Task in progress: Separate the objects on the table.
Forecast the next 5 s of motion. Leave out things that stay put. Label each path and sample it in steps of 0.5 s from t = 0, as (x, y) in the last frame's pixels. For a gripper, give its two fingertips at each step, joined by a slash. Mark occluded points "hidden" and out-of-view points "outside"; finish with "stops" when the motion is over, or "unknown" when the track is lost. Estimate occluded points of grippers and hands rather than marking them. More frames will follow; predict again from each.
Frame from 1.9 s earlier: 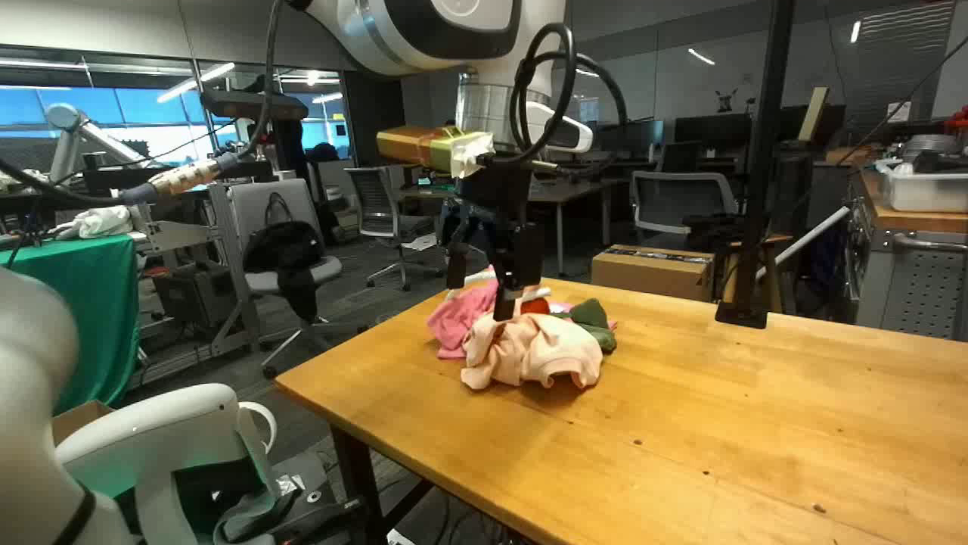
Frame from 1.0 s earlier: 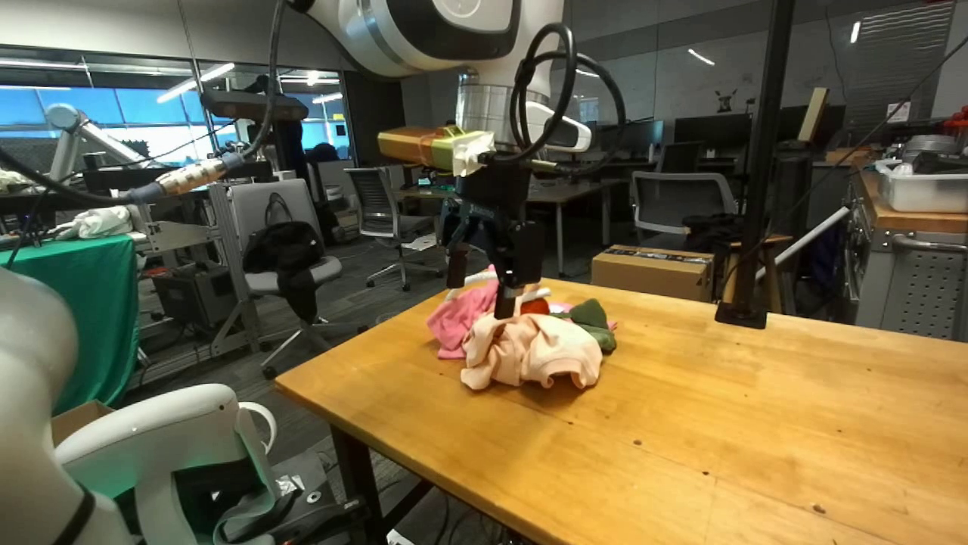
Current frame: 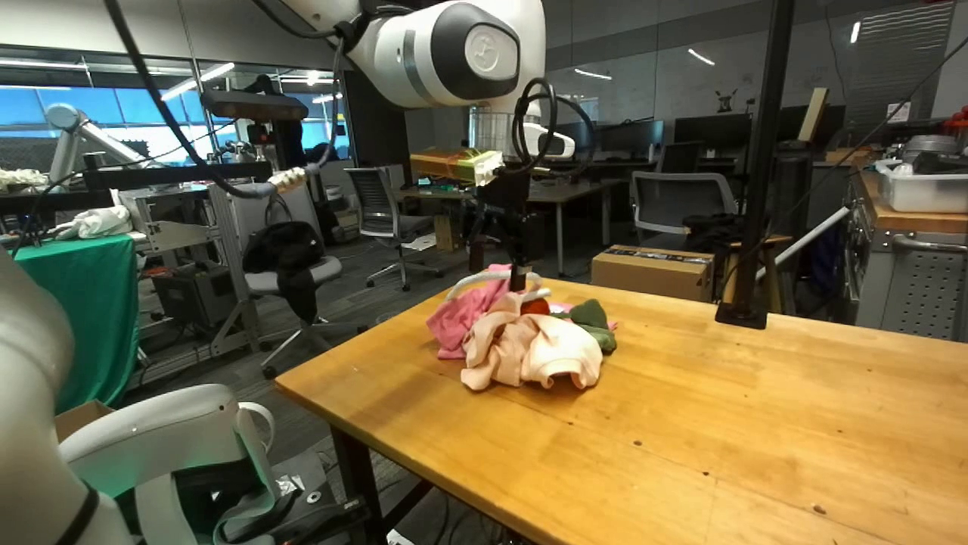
white rope: (498, 288) (498, 288) (498, 288) (498, 288) (498, 288) (499, 288) (501, 276) (502, 263) (504, 250) (530, 209) (555, 168)
gripper: (518, 289)/(479, 272) (513, 285)/(481, 265) (512, 289)/(482, 269) (524, 291)/(495, 274) (529, 289)/(500, 273) (525, 292)/(508, 283) (519, 290)/(516, 289) (525, 278)/(523, 277) (533, 226)/(530, 225) (537, 169)/(535, 169) (569, 94)/(566, 95)

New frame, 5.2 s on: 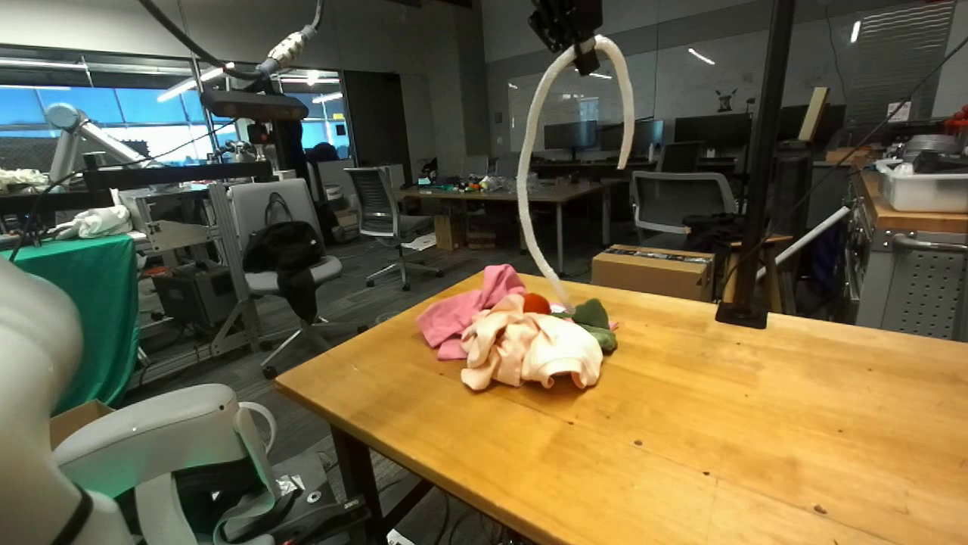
white rope: (566, 151) (704, 164) (832, 185) (886, 270) (875, 375) (809, 487) stops
gripper: (598, 68)/(595, 70) (721, 19)/(716, 22) outside outside outside outside (741, 197)/(687, 187) (601, 273)/(555, 253) (540, 324)/(487, 303) (547, 328)/(486, 322) (561, 323)/(503, 321)

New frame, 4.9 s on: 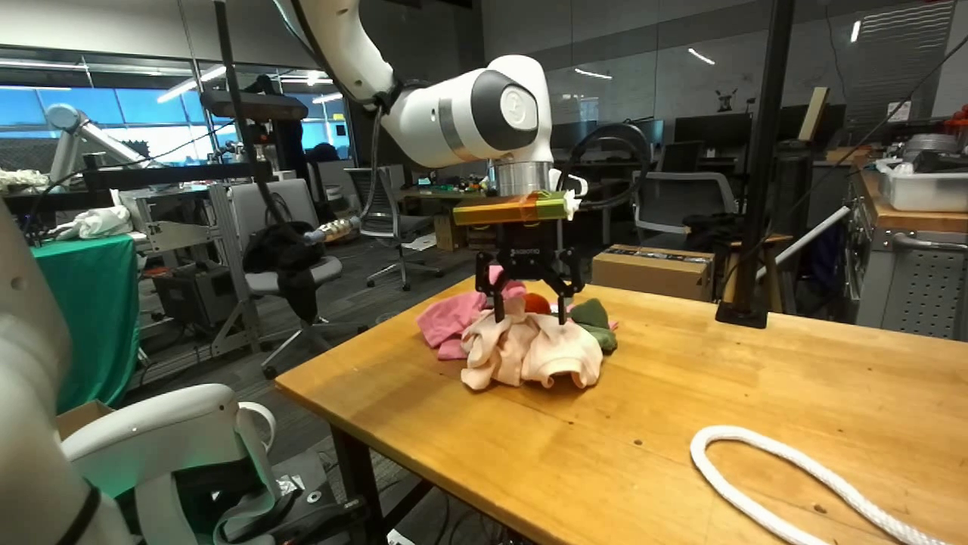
peach cloth: (529, 348) (529, 348) (529, 348) (531, 351) (536, 347) (557, 316) (600, 297) (649, 283) (701, 267) (754, 251) (806, 235)
gripper: (562, 322)/(503, 321) (541, 329)/(486, 319) (528, 343)/(474, 329) (515, 351)/(487, 343) (511, 343)/(506, 341) (542, 284)/(537, 283) (592, 228)/(587, 227) (669, 184)/(664, 185) (739, 143)/(732, 144) (793, 131)/(787, 132) (819, 123)/(813, 123)

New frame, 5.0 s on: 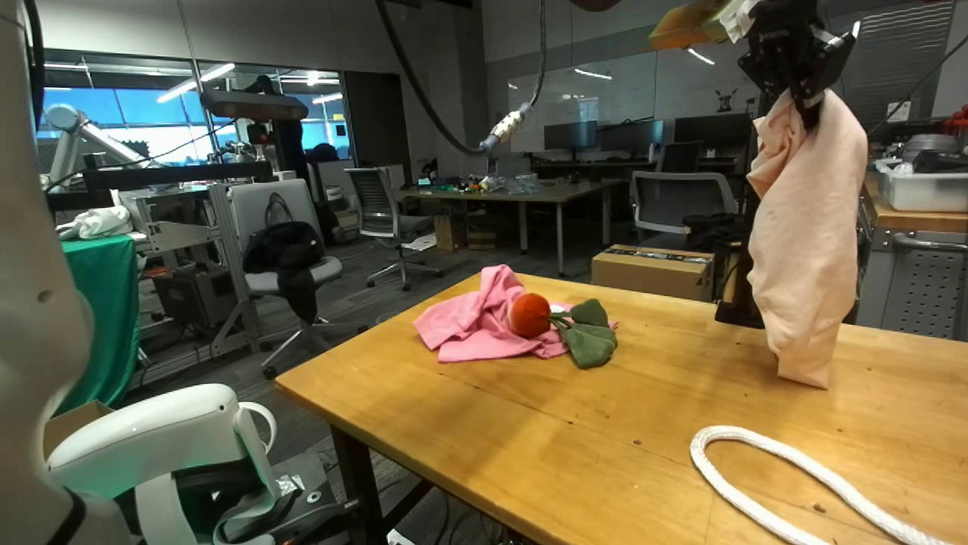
peach cloth: (806, 235) (840, 276) (843, 364) stops
gripper: (819, 123)/(813, 123) (851, 153)/(845, 152) (857, 189)/(816, 182) (751, 211)/(695, 203) (600, 247)/(553, 232) (539, 297)/(488, 278) (541, 309)/(490, 297) (562, 307)/(512, 302) (561, 312)/(513, 309) (555, 316)/(513, 313) (546, 316)/(529, 315)

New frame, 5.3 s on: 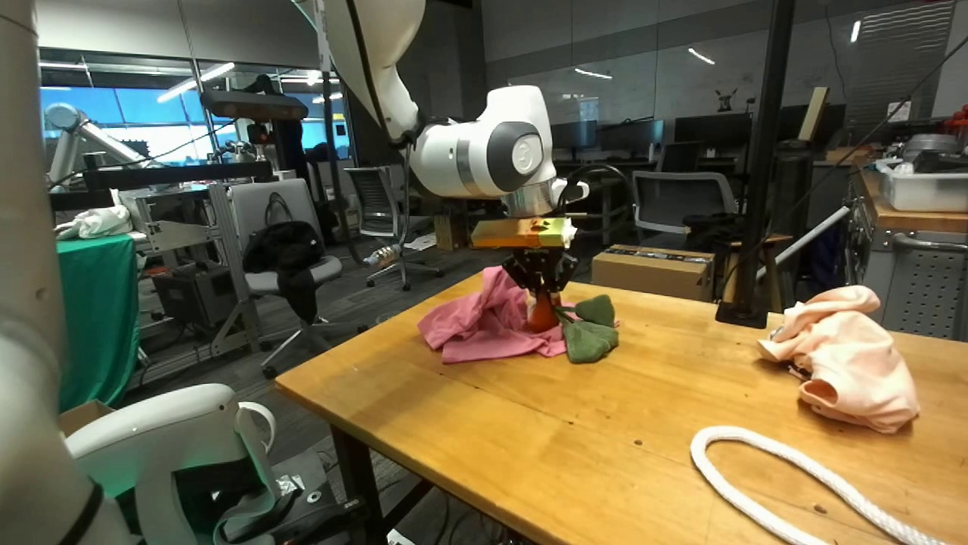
red plush radish with green leaves: (575, 325) (605, 316) (644, 315) (653, 322) (662, 330) (669, 336) stops
gripper: (551, 308)/(543, 307) (584, 288)/(577, 288) (623, 288)/(615, 289) (637, 300)/(629, 301) (640, 317)/(629, 318) (640, 314)/(604, 316) (585, 278)/(545, 282) (537, 275)/(494, 268) (532, 302)/(487, 289) (529, 304)/(486, 292) (529, 292)/(486, 282)

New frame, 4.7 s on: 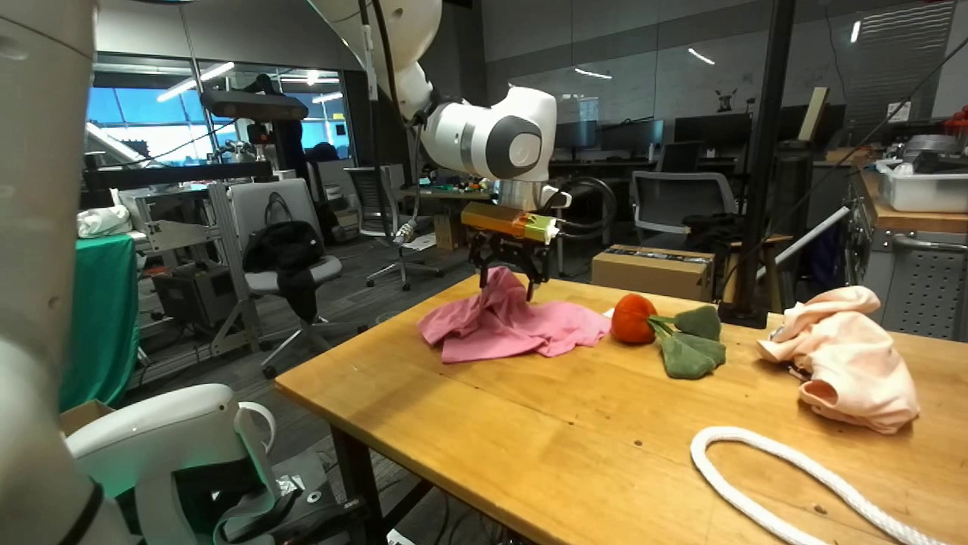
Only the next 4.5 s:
pink cloth: (508, 322) (508, 323) (510, 325) (509, 330) (497, 338) (471, 346) (450, 349) (431, 351) stops
gripper: (528, 298)/(485, 286) (532, 291)/(490, 282) (533, 307)/(491, 296) (523, 321)/(495, 312) (496, 325)/(491, 323) (465, 322)/(461, 320) (443, 321)/(439, 319) (424, 321)/(421, 317) (424, 328)/(402, 304) (437, 308)/(399, 272)

